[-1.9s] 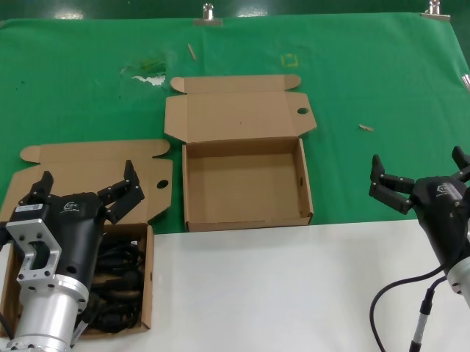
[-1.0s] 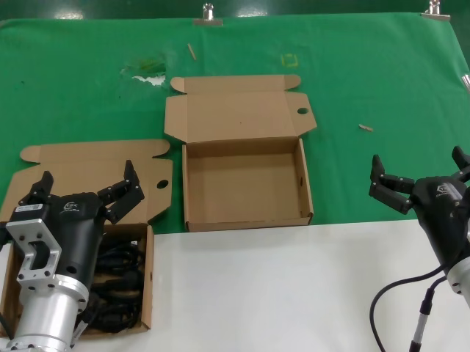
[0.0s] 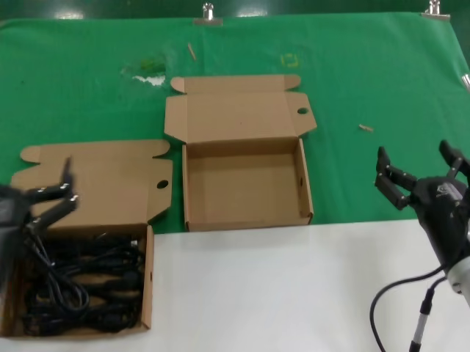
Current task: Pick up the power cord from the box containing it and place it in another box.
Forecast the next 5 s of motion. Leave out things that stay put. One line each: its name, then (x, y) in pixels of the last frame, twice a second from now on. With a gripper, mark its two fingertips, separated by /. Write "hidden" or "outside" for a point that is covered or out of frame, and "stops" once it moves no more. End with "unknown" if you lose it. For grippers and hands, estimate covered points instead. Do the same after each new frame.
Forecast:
coiled black power cord: (52, 271) (52, 271) (52, 271) (50, 273) (46, 277) (42, 281) (42, 280) (43, 280) (43, 280) (48, 274) (51, 273)
left gripper: (0, 172)/(69, 158) (0, 227)/(27, 214) (9, 263)/(17, 244) (26, 269)/(46, 238) (37, 273)/(59, 237) (42, 271)/(63, 230) (36, 279)/(52, 240) (34, 284)/(49, 249) (34, 282)/(48, 247) (38, 276)/(44, 251) (36, 279)/(38, 257)
right gripper: (382, 147)/(444, 142) (394, 142)/(428, 139) (404, 139)/(416, 137) (408, 139)/(412, 138) stops

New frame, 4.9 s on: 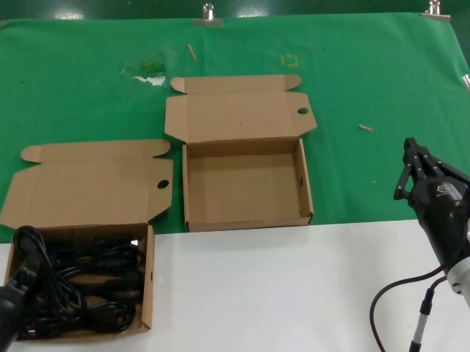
coiled black power cord: (50, 274) (53, 273) (49, 274) (50, 274) (45, 271) (38, 256) (133, 198) (217, 163) (234, 175) (232, 182) (230, 187)
left gripper: (35, 279)/(37, 256) (40, 280)/(43, 259) (42, 279)/(48, 257) (46, 277)/(50, 264) (42, 274)/(45, 261) (33, 253)/(36, 239) (128, 196)/(132, 184) (215, 162)/(218, 152) (230, 167)/(238, 153) (217, 161)/(237, 133) (192, 133)/(226, 94)

